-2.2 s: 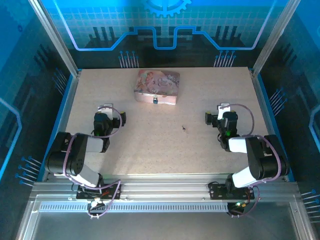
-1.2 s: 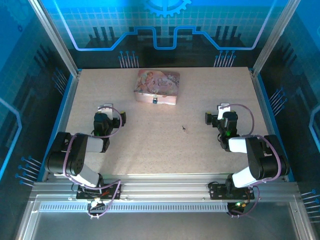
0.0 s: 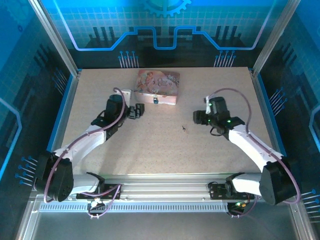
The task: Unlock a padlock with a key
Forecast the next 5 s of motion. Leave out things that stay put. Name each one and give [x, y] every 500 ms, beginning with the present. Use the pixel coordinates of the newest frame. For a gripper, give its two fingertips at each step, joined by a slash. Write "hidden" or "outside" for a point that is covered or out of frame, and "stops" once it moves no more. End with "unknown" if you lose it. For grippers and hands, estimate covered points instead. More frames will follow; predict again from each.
small metal key: [184, 128] hidden hidden hidden hidden hidden hidden hidden [168, 128] [160, 120] [158, 119]
robot's left gripper: [123, 103]/[138, 105] [146, 131]/[157, 133] [147, 131]/[158, 133] [148, 134]/[158, 135] [148, 135]/[159, 136] [148, 134]/[159, 135] [143, 132]/[154, 132] [143, 134]/[154, 134] [142, 121]/[151, 125] [149, 115]/[153, 118] [154, 111]/[156, 113]
robot's right gripper: [198, 114]/[211, 115] [185, 127]/[189, 127] [184, 127]/[189, 126] [184, 130]/[189, 129] [184, 129]/[187, 129] [182, 129]/[182, 129] [179, 130]/[179, 130] [179, 129]/[179, 129] [169, 126]/[169, 126] [162, 119]/[162, 119] [162, 120]/[162, 120]

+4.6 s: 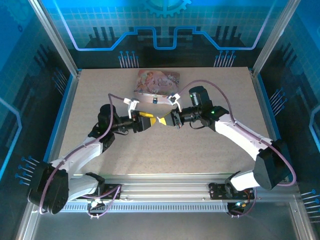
small metal key: [158, 119] [158, 119] [158, 119] [157, 120] [156, 121] [156, 124] [155, 124] [154, 124] stops
robot's left gripper: [151, 114]/[154, 116] [154, 111]/[157, 113] [158, 113]/[158, 113] [157, 115]/[157, 115] [154, 116]/[154, 116] [155, 119]/[155, 119] [155, 120]/[155, 120] [155, 118]/[157, 120] [154, 117]/[155, 119] [153, 116]/[154, 116] [151, 112]/[153, 114]
robot's right gripper: [162, 120]/[162, 120] [161, 120]/[161, 120] [161, 120]/[161, 120] [164, 122]/[168, 119] [167, 126]/[171, 123] [159, 127]/[162, 124] [156, 125]/[156, 125] [156, 126]/[156, 126] [156, 123]/[156, 123] stops

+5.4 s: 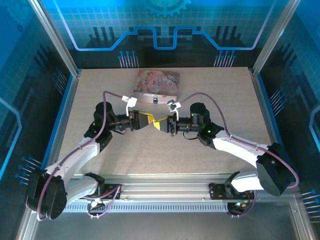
small metal key: [154, 121] [153, 122] [152, 123] [151, 125] [151, 127] [151, 126] [151, 122] [151, 123] [151, 123] [153, 125] [154, 128]
robot's left gripper: [151, 113]/[153, 115] [153, 116]/[153, 116] [151, 116]/[151, 116] [151, 122]/[151, 122] [152, 124]/[152, 124] [148, 117]/[151, 120] [149, 118]/[150, 119] [149, 119]/[151, 121] [150, 121]/[150, 121] stops
robot's right gripper: [156, 122]/[156, 122] [155, 124]/[155, 124] [160, 127]/[163, 124] [154, 130]/[156, 126] [153, 129]/[153, 129] [151, 125]/[151, 125] [153, 124]/[153, 124] [154, 124]/[154, 124] [153, 123]/[153, 123] [153, 123]/[154, 123] [161, 120]/[164, 117]

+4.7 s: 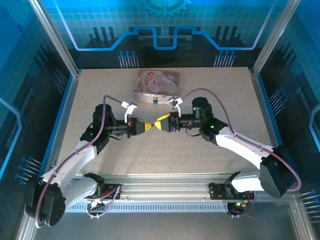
robot's left gripper: [150, 123]/[150, 123] [151, 124]/[151, 124] [153, 128]/[153, 128] [148, 120]/[152, 123] [153, 117]/[156, 120] [154, 118]/[155, 119] stops
robot's right gripper: [156, 122]/[159, 120] [158, 121]/[160, 118] [154, 123]/[154, 123] [158, 117]/[158, 117] [158, 114]/[158, 114] stops

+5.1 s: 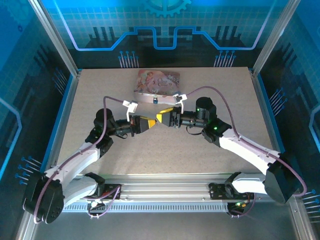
small metal key: [156, 121] [142, 124] [129, 104] hidden hidden hidden hidden [118, 110] [120, 113] [123, 118] [128, 123]
pink illustrated tin box: [157, 87] [157, 87] [157, 87] [156, 87] [155, 87] [155, 91] [155, 97] [155, 103] stops
robot's left gripper: [154, 118]/[154, 118] [139, 124]/[139, 124] [125, 108]/[125, 108] [125, 87]/[125, 87] [129, 85]/[129, 85] [129, 97]/[129, 97] [126, 111]/[126, 111] [115, 112]/[115, 112] [116, 124]/[116, 124] [120, 126]/[120, 126] [123, 126]/[123, 126]
robot's right gripper: [158, 114]/[161, 113] [156, 106]/[165, 106] [168, 93]/[179, 96] [171, 91]/[182, 96] [167, 88]/[177, 92] [169, 98]/[178, 101] [170, 107]/[182, 110] [160, 123]/[172, 123] [153, 125]/[162, 125] [154, 121]/[162, 122] [156, 119]/[158, 119]

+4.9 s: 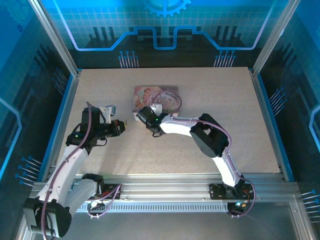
small metal key: [126, 122] [135, 129] [144, 136] [149, 133] [149, 129] [148, 126] stops
robot's left gripper: [122, 126]/[122, 126] [132, 131]/[132, 131] [140, 137]/[140, 137] [146, 133]/[146, 133] [146, 128]/[146, 128] [145, 127]/[145, 127] stops
robot's right gripper: [155, 119]/[159, 120] [157, 120]/[159, 120] [154, 122]/[157, 122] [153, 122]/[155, 122] stops

